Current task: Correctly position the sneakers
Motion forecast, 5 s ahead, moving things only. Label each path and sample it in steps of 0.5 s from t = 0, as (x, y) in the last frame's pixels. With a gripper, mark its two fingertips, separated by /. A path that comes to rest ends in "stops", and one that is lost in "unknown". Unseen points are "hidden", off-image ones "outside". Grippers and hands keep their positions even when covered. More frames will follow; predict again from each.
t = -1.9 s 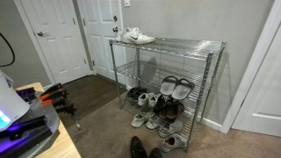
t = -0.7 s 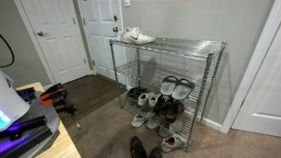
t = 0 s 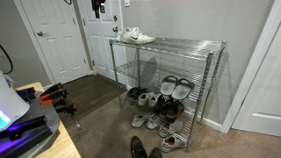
gripper: (103, 13)/(98, 18) (110, 19)/(108, 21) (112, 20)/(110, 22) (112, 20)/(110, 21) (107, 21)/(109, 21) (113, 25)/(117, 22) (121, 31)/(126, 27) (122, 35)/(128, 31) (122, 38)/(128, 35) (124, 38)/(127, 36) (126, 35)/(126, 34)

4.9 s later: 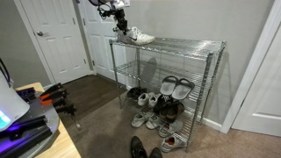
white Nike sneaker: (137, 37) (136, 37) (133, 35) (130, 34) (133, 34) (136, 38) (137, 38) (137, 38) (137, 37) (140, 36) (140, 36)
gripper: (125, 35)/(126, 35) (125, 35)/(125, 34) (121, 29)/(121, 29) (124, 26)/(124, 26) (128, 27)/(128, 27) (134, 36)/(134, 36) (134, 36)/(134, 36) (128, 33)/(128, 33) (131, 35)/(131, 35) (137, 32)/(137, 32) (137, 32)/(137, 32)

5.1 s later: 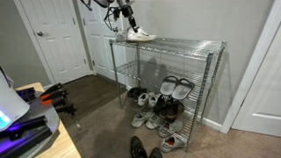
gripper: (137, 32)/(137, 32) (138, 32)/(137, 32) (133, 25)/(132, 26) (122, 17)/(122, 18) (117, 25)/(117, 24) (117, 29)/(117, 28) (116, 26)/(116, 24) (119, 31)/(121, 28) (121, 32)/(123, 29) stops

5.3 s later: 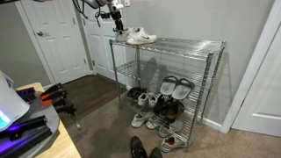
gripper: (122, 34)/(124, 33) (123, 34)/(123, 33) (122, 34)/(121, 34) (120, 35)/(120, 35) (119, 33)/(119, 33) (118, 30)/(118, 30) (120, 30)/(120, 30) (126, 33)/(126, 33) (128, 33)/(128, 33) (128, 33)/(128, 33) (128, 29)/(127, 29)

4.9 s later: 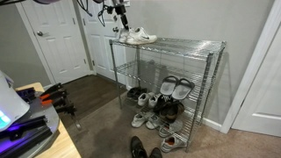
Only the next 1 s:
gripper: (128, 29)/(127, 30) (127, 21)/(126, 21) (121, 9)/(121, 11)

